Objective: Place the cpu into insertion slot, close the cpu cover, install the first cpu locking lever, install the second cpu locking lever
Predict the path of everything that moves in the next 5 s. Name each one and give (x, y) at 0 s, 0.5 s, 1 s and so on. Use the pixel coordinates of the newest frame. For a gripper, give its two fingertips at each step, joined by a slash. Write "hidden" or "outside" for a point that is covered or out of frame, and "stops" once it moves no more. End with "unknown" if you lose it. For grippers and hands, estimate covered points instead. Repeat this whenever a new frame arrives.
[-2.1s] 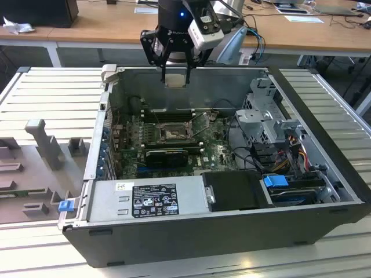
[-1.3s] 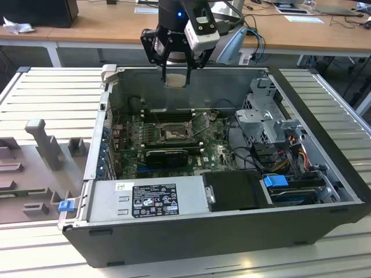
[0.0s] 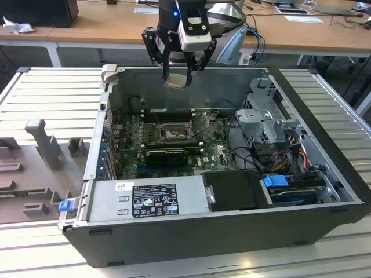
gripper: (187, 91)/(167, 87) (187, 91)/(168, 86) (188, 92)/(169, 86) (188, 92)/(169, 86) (188, 93)/(171, 86) (188, 94)/(172, 86) (188, 95)/(173, 85) (188, 96)/(174, 86) (187, 99)/(174, 88) (185, 101)/(173, 90) (184, 102)/(174, 90)

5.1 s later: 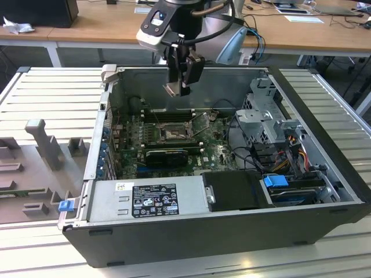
silver CPU chip: (177, 89) (177, 90) (178, 90) (178, 91) (178, 95) (178, 99) (177, 103) (177, 107) (177, 110) (177, 113) (176, 116)
gripper: (184, 102)/(174, 91) (183, 103)/(175, 91) (182, 105)/(176, 92) (181, 106)/(177, 93) (180, 110)/(178, 97) (180, 113)/(178, 101) (180, 117)/(177, 104) (180, 121)/(178, 108) (180, 125)/(177, 112) (179, 127)/(177, 114) (179, 128)/(176, 116)

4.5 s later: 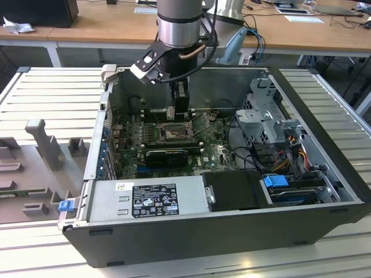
silver CPU chip: (177, 113) (176, 116) (176, 120) (176, 123) (176, 127) (175, 129) stops
gripper: (179, 127)/(177, 114) (179, 128)/(176, 116) (178, 132)/(176, 120) (178, 137)/(176, 124) (178, 140)/(176, 128) (177, 142)/(175, 130) stops

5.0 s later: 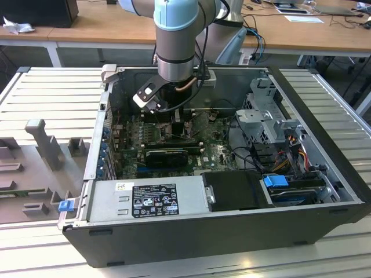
gripper: (176, 145)/(175, 133) (176, 145)/(175, 133) (176, 145)/(175, 133) (177, 146)/(175, 132) (177, 146)/(175, 132) (178, 145)/(176, 131) (178, 145)/(176, 131) (178, 142)/(176, 129) (178, 140)/(177, 133) (178, 136)/(178, 136) (178, 135)/(178, 135)

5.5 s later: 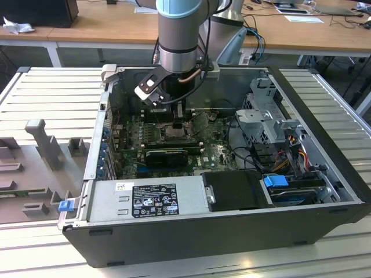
gripper: (178, 134)/(178, 134) (179, 133)/(179, 133) (181, 133)/(181, 133) (181, 130)/(181, 130) (182, 124)/(181, 123) (188, 122)/(188, 121) (192, 120)/(192, 120) (192, 118)/(192, 118) (199, 117)/(199, 117) (205, 118)/(205, 117) (208, 121)/(208, 121)

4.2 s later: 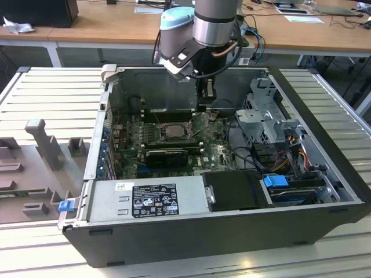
metal CPU socket cover: (199, 124) (199, 124) (199, 124) (199, 124) (199, 124) (199, 124) (198, 123) (196, 123) (193, 122) (191, 122) (188, 121)
gripper: (201, 117)/(201, 117) (206, 119)/(206, 119) (209, 121)/(209, 121) (213, 122)/(213, 122) (215, 123)/(215, 123) (216, 125)/(216, 125) (213, 126)/(213, 126) (210, 126)/(210, 126) (207, 126)/(207, 126) (200, 126)/(200, 126) (195, 127)/(195, 126)

